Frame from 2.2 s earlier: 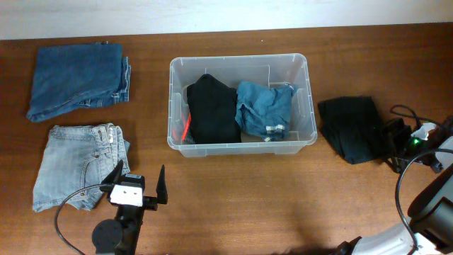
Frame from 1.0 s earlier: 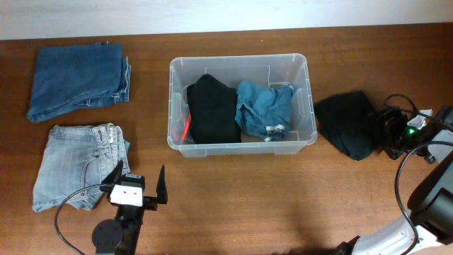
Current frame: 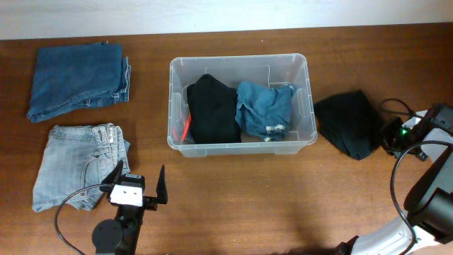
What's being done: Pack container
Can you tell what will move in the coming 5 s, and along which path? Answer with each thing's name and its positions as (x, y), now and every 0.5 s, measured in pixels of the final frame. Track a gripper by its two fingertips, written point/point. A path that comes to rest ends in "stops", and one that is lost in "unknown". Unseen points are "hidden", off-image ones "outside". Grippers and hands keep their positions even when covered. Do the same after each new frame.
black garment: (348, 124) (348, 124) (345, 120) (352, 114) (338, 86) (295, 98) (290, 59) (265, 67) (239, 75) (216, 67) (228, 80)
robot's right gripper: (375, 135)/(381, 144) (380, 141)/(380, 141) (371, 135)/(371, 135) (384, 102)/(384, 102) (352, 71)/(352, 71) (292, 70)/(292, 70) (287, 32)/(287, 32) (213, 31)/(213, 31) (239, 22)/(239, 22) (206, 13)/(206, 13) (246, 39)/(246, 39)

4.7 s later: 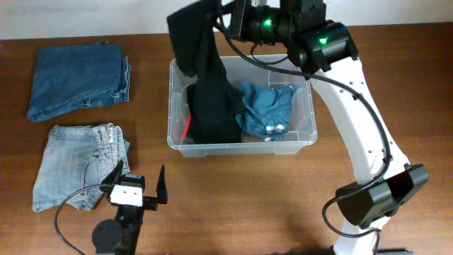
black garment: (207, 64) (238, 85) (253, 84) (267, 86) (270, 89) (265, 96) (264, 103) (264, 108) stops
robot's right gripper: (210, 20)/(210, 20) (269, 45)/(269, 45) (305, 45)/(305, 45) (322, 43)/(322, 43) (327, 44)/(327, 44) (285, 61)/(285, 61) (272, 80)/(272, 80) (259, 100)/(259, 100) (233, 112)/(253, 108) (243, 73)/(261, 71) (258, 98)/(260, 98)

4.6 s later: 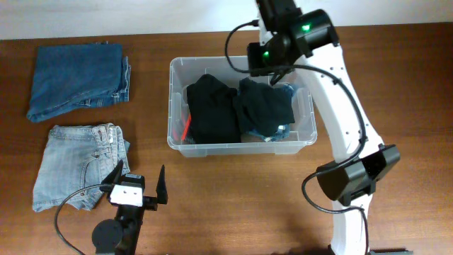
robot's right gripper: (252, 68)/(267, 67) (258, 107)/(260, 107) (248, 123)/(250, 122) (259, 112)/(262, 112) (248, 99)/(252, 98) (239, 110)/(242, 109) (253, 76)/(259, 75) (241, 101)/(244, 101) (251, 101)/(254, 100) (265, 103)/(269, 103) (270, 101)/(273, 100)

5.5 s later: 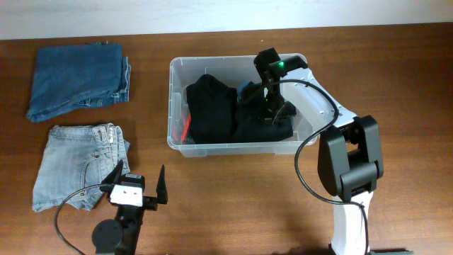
robot's left gripper: (123, 163)/(161, 168) (123, 163)/(161, 168) (123, 163)/(161, 168) (123, 163)/(161, 168) (123, 163)/(161, 168) (123, 163)/(161, 168) (123, 163)/(161, 168) (123, 163)/(161, 168) (96, 164)/(144, 168) (54, 138)/(109, 136) (0, 149)/(43, 123)
robot's right gripper: (272, 121)/(276, 121) (266, 99)/(270, 99) (250, 106)/(254, 106) (237, 120)/(239, 120) (248, 83)/(256, 83) (308, 57)/(347, 65) (388, 118)/(425, 143) (387, 142)/(418, 169) stops

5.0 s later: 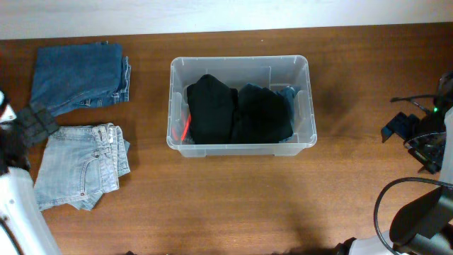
light blue folded jeans: (81, 165) (81, 165) (81, 165) (93, 157) (113, 140) (121, 133) (121, 133) (122, 133) (124, 133) (126, 132) (128, 131)
robot's left gripper: (0, 149)/(43, 123) (27, 175)/(58, 150) (47, 187)/(76, 164) (60, 192)/(86, 167) (105, 160)/(121, 135) (84, 154)/(105, 132) (65, 143)/(94, 131) (79, 138)/(103, 126) (90, 136)/(110, 124) (96, 138)/(112, 123) (105, 132)/(106, 132)

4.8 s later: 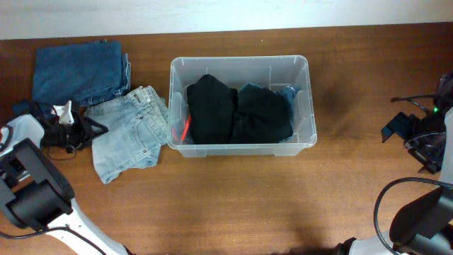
light blue folded jeans: (127, 132) (129, 130) (98, 117) (113, 94) (180, 73) (248, 75) (268, 85) (258, 91) (248, 95) stops
robot's left gripper: (102, 135)/(109, 129) (106, 127)/(107, 127) (86, 109)/(87, 108) (80, 94)/(82, 94) (165, 53)/(166, 54) (261, 53)/(262, 53) (279, 71)/(281, 71) (235, 81)/(236, 80) (205, 96)/(228, 83) (213, 85)/(238, 85) (230, 97)/(231, 98)

